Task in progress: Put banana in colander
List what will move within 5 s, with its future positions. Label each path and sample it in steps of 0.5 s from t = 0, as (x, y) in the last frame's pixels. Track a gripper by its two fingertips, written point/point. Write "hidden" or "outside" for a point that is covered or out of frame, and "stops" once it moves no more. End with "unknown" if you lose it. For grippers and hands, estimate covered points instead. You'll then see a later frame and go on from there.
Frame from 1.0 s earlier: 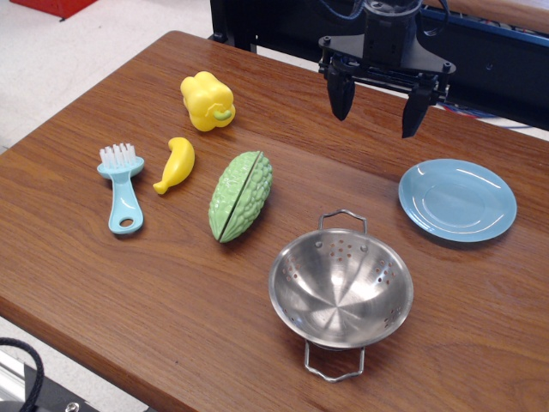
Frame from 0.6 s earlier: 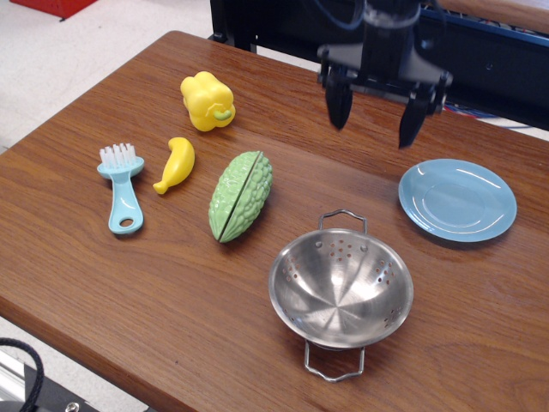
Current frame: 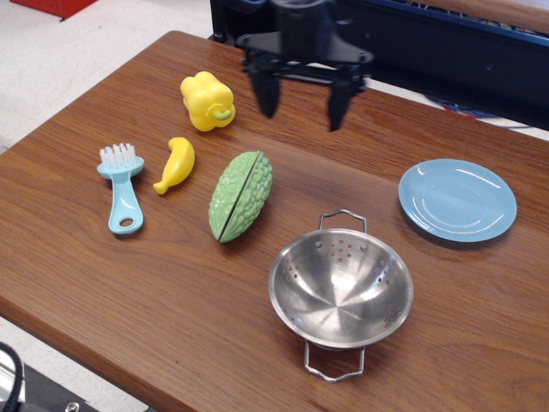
yellow toy banana: (178, 165) (178, 165) (178, 165) (178, 165) (178, 165) (179, 165) (185, 166) (199, 145) (240, 152) (299, 230) (340, 283)
black robot gripper: (269, 118)/(334, 130) (220, 122)/(284, 133) (171, 126)/(234, 135) (169, 140)/(231, 148) (159, 148)/(220, 154) (161, 164)/(218, 169) (177, 163)/(211, 169) (192, 141)/(228, 146) (237, 148)/(277, 156) (297, 222)/(338, 236) (326, 253)/(378, 271)

